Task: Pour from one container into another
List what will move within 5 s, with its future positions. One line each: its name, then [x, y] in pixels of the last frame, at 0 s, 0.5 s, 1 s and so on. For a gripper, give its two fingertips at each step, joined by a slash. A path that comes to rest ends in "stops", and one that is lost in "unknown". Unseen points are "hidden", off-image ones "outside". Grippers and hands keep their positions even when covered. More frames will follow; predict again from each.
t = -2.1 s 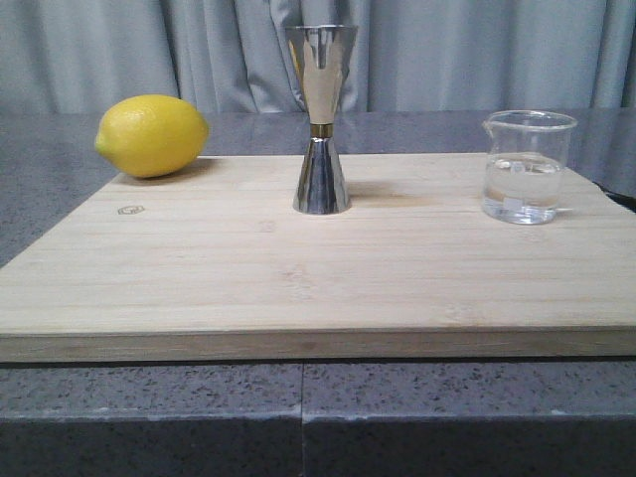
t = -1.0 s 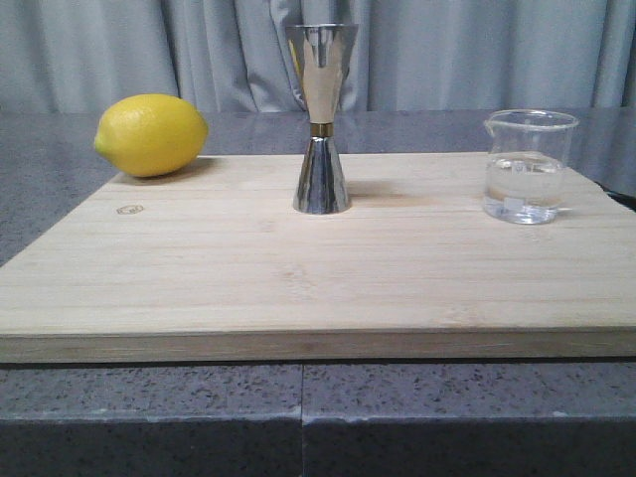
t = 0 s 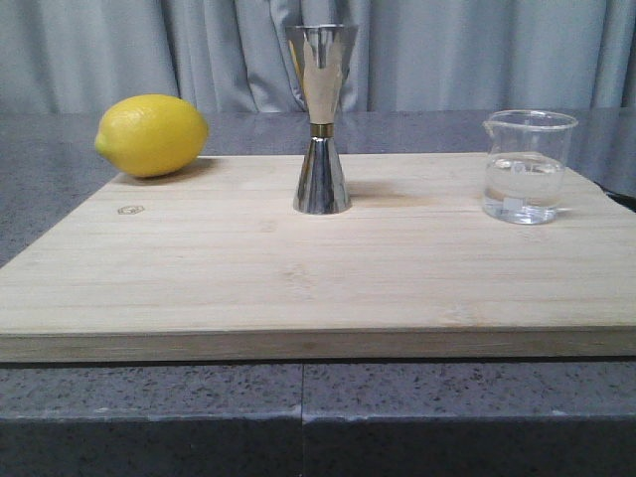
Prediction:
robot's left gripper: outside outside outside outside outside outside outside outside [101, 52]/[141, 52] [168, 66]/[184, 60] [215, 65]/[228, 62]

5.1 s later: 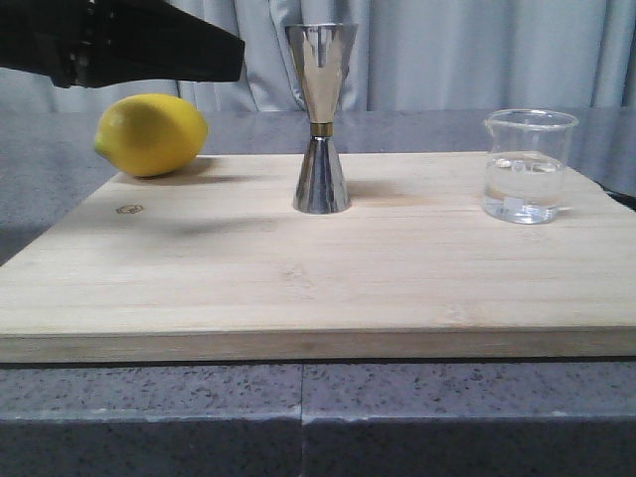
robot's left gripper: [224, 65]/[238, 61] [288, 102]/[307, 104] [316, 124]/[335, 128] [351, 136]/[371, 141] [355, 137]/[365, 140] stops
robot's right gripper: outside outside outside outside outside outside outside outside outside [579, 33]/outside [505, 140]/[578, 132]

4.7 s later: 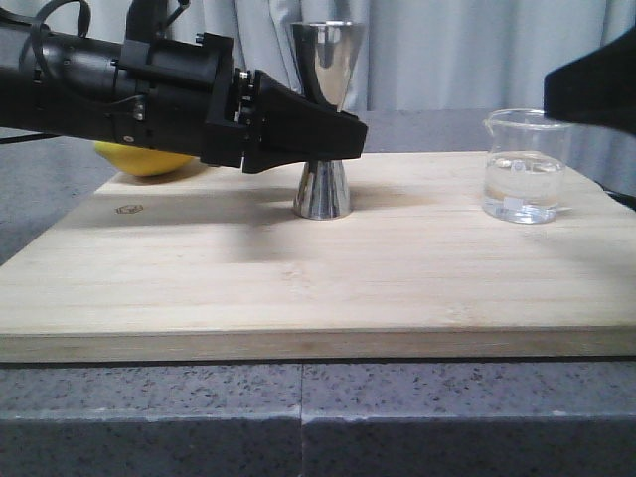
clear glass beaker: [527, 167] [527, 167] [529, 167] [532, 166] [533, 164] [514, 110] [472, 35] hidden hidden hidden hidden
robot's right gripper: [562, 97]/outside [483, 157]/[554, 149] [466, 188]/[534, 180] [461, 184]/[519, 177] [468, 183]/[512, 177] [460, 133]/[503, 122] [413, 67]/[449, 44] [388, 45]/[419, 12] [383, 42]/[409, 2] [388, 25]/outside [381, 27]/outside

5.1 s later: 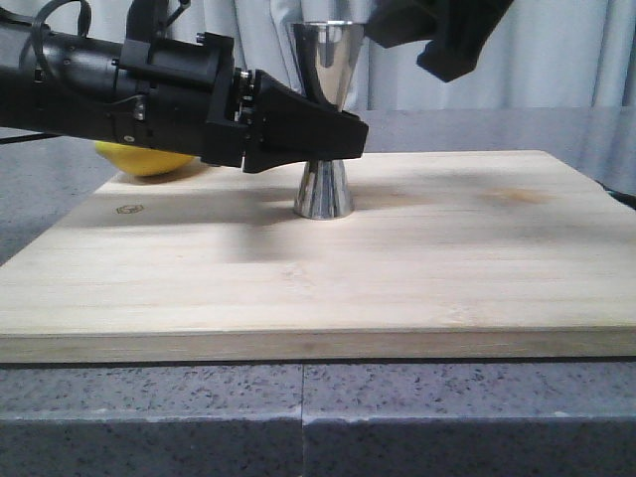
clear glass beaker: [402, 2] [396, 8] [394, 6] [386, 0] [386, 0] [386, 0] [386, 0] hidden hidden hidden hidden
robot's right gripper: [380, 29]/outside [382, 50]/outside [383, 49]/outside [379, 24]/outside [377, 21]/outside [377, 19]/outside [377, 17]/outside [382, 14]/outside [410, 9]/outside [455, 45]/[493, 29] [469, 104]/[509, 91]

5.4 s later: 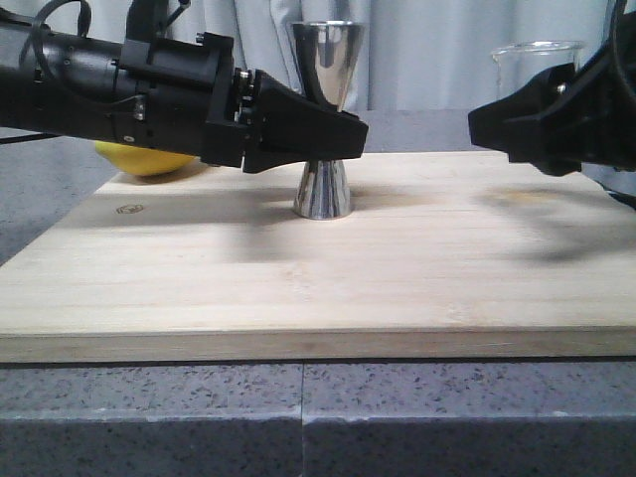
clear glass beaker: [539, 101] [546, 136] [556, 157] stops
robot's right gripper: [482, 127]/[523, 113] [496, 148]/[538, 136] [498, 181]/[540, 168] [489, 152]/[552, 135] [553, 85]/[626, 73] outside outside outside stops

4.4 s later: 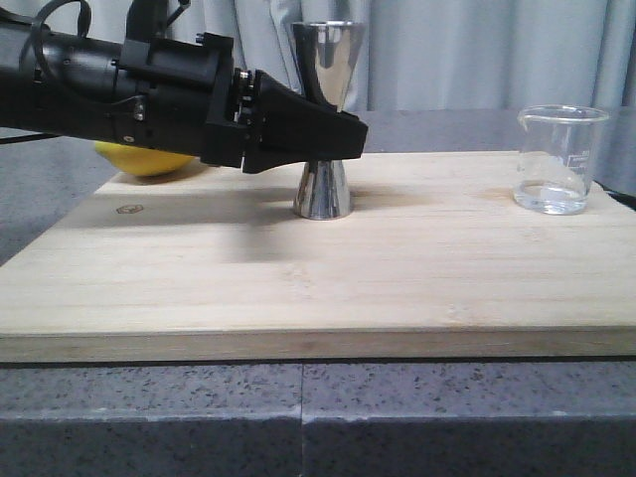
robot's left gripper: [358, 134]/[362, 138] [358, 134]/[362, 138] [358, 134]/[362, 138] [358, 134]/[362, 138] [358, 134]/[362, 139] [354, 130]/[367, 144] [335, 128]/[349, 143] [242, 115]/[255, 130] outside outside outside

